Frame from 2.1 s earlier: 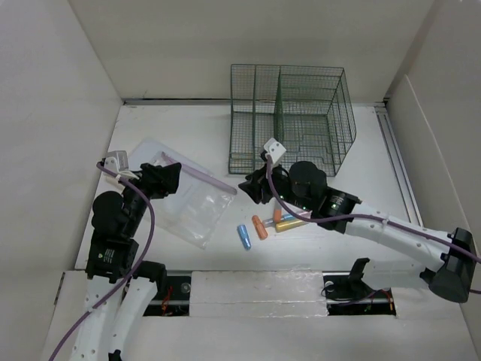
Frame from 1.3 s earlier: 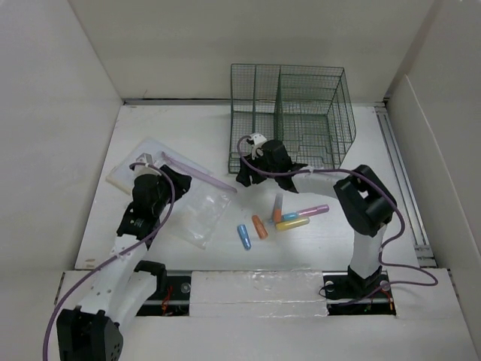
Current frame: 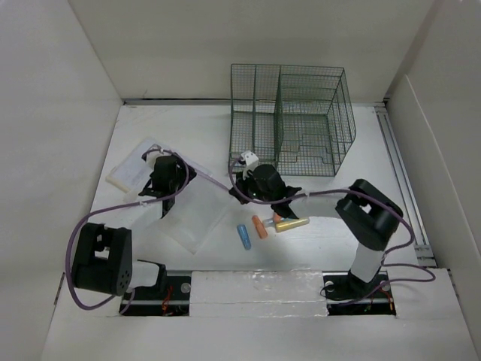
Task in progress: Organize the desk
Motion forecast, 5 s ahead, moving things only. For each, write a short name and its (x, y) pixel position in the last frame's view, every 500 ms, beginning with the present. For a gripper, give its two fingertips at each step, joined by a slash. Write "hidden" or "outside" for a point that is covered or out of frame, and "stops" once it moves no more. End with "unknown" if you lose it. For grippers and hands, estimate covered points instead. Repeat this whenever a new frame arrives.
clear pouch with purple zipper: (182, 202) (182, 203) (185, 199) (197, 198) (206, 200) (210, 199) (212, 197) (210, 196) (205, 193) (228, 126) (271, 56)
robot's left gripper: (180, 179)/(192, 168) (186, 175)/(198, 166) (193, 168)/(195, 167) (192, 159)/(193, 158) (196, 179)/(198, 178) (205, 177)/(206, 176) (206, 174)/(208, 174) (207, 173)/(209, 173) (208, 176)/(209, 175) (173, 160)/(188, 155) (188, 173)/(202, 168)
robot's right gripper: (229, 191)/(229, 191) (219, 193)/(219, 193) (222, 196)/(222, 196) (220, 202)/(237, 184) (212, 167)/(225, 153) (209, 207)/(223, 190) (201, 204)/(216, 190) (201, 202)/(216, 189) (211, 194)/(211, 194) (229, 128)/(229, 128) (278, 70)/(278, 70)

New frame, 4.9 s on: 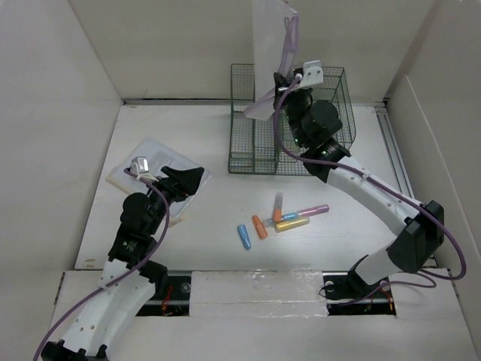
clear pouch with purple zipper: (271, 54) (271, 68) (270, 81) (275, 95) (276, 98) (276, 98) (275, 97) (275, 90) (275, 79) (274, 81) (274, 98)
robot's left gripper: (187, 173)/(202, 167) (193, 176)/(207, 171) (195, 178)/(209, 173) (196, 176)/(209, 172) (196, 177)/(209, 173) (198, 177)/(212, 173) stops
robot's right gripper: (275, 72)/(275, 72) (275, 81)/(275, 81) (274, 94)/(274, 94) (269, 100)/(285, 97) (264, 101)/(291, 97) (281, 61)/(310, 60) (274, 56)/(300, 53) (283, 67)/(283, 67) (282, 52)/(282, 52) (284, 64)/(284, 64) (277, 90)/(277, 90)

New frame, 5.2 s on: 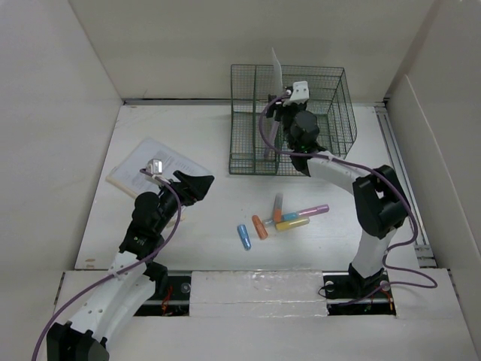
document pouch with cream zipper: (159, 178) (159, 178) (159, 178) (159, 178) (160, 176) (164, 174) (166, 173) (164, 173) (177, 171) (190, 171) (187, 171)
robot's left gripper: (199, 180)/(212, 176) (185, 179)/(196, 169) (152, 206)/(161, 188) (152, 210)/(158, 196) (161, 203)/(162, 201) (161, 190)/(162, 188) (168, 184)/(170, 182) (173, 184)/(175, 183) (163, 189)/(179, 172) (161, 184)/(174, 164) (171, 171)/(173, 170)
robot's right gripper: (269, 94)/(288, 91) (290, 74)/(318, 73) (290, 104)/(315, 102) (292, 109)/(315, 104) (282, 114)/(304, 108) (229, 160)/(232, 156) (194, 214)/(204, 189) (184, 187)/(188, 180) (199, 185)/(199, 185) (207, 187)/(207, 187) (205, 191)/(205, 191)

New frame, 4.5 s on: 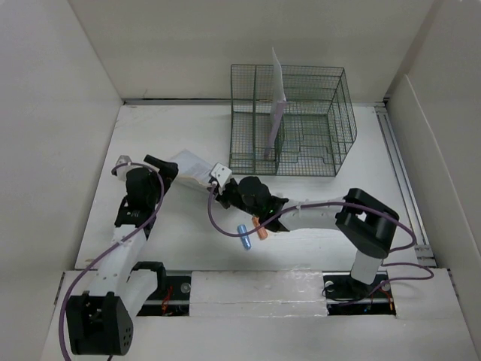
document pouch with cream zipper: (191, 171) (187, 171) (185, 170) (189, 162) (201, 157) (210, 162) (213, 170) (214, 172) (231, 97) (261, 76) (284, 61)
robot's left gripper: (161, 183)/(174, 164) (171, 171)/(173, 169) (174, 167)/(175, 166) (179, 154)/(181, 154) (184, 155)/(185, 157) (186, 164)/(188, 166) (190, 165)/(191, 167) (180, 155)/(188, 163) (149, 157)/(167, 155) (161, 165)/(178, 162) (166, 167)/(182, 165)
robot's right gripper: (207, 188)/(207, 188) (205, 191)/(205, 191) (198, 200)/(208, 183) (211, 175)/(219, 148) (226, 156)/(229, 135) (238, 163)/(227, 150) (235, 157)/(229, 152) (231, 156)/(231, 156) (248, 93)/(248, 93) (273, 75)/(273, 75) (290, 64)/(290, 64)

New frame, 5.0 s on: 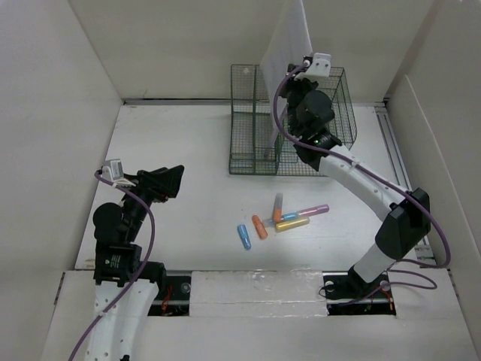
document pouch with cream zipper: (286, 60) (284, 63) (280, 61) (288, 57) (280, 59) (271, 74) (268, 87) (268, 97) (270, 102) (274, 104) (274, 105)
robot's left gripper: (166, 167)/(182, 165) (167, 166)/(182, 164) (169, 166)/(184, 164) (172, 166)/(186, 164) (172, 167)/(187, 165) (173, 168)/(187, 166) (173, 167)/(188, 164) (175, 167)/(190, 164) (176, 167)/(190, 164) (174, 165)/(188, 161) (178, 164)/(184, 163)
robot's right gripper: (291, 63)/(291, 63) (291, 68)/(291, 68) (283, 69)/(283, 69) (297, 49)/(297, 49) (283, 59)/(283, 59) (272, 82)/(272, 82) (268, 90)/(268, 90) (268, 103)/(268, 103) (265, 110)/(269, 110) (255, 102)/(282, 104) (258, 157)/(258, 157)

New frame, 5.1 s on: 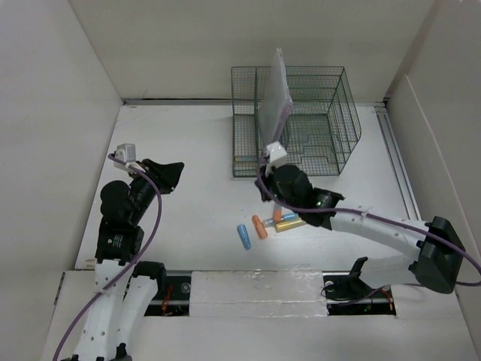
short blue highlighter: (244, 237) (244, 237) (244, 237) (243, 237) (243, 237) (243, 235) (240, 176) hidden hidden hidden hidden
robot's right gripper: (255, 181)/(255, 181) (247, 231)/(258, 223) (240, 228)/(249, 222) (239, 233)/(247, 226) (236, 232)/(242, 227) (236, 228)/(240, 225) (233, 170)/(238, 168) (239, 136)/(245, 135) (255, 127)/(261, 127) (268, 129)/(274, 129) (264, 135)/(270, 135)

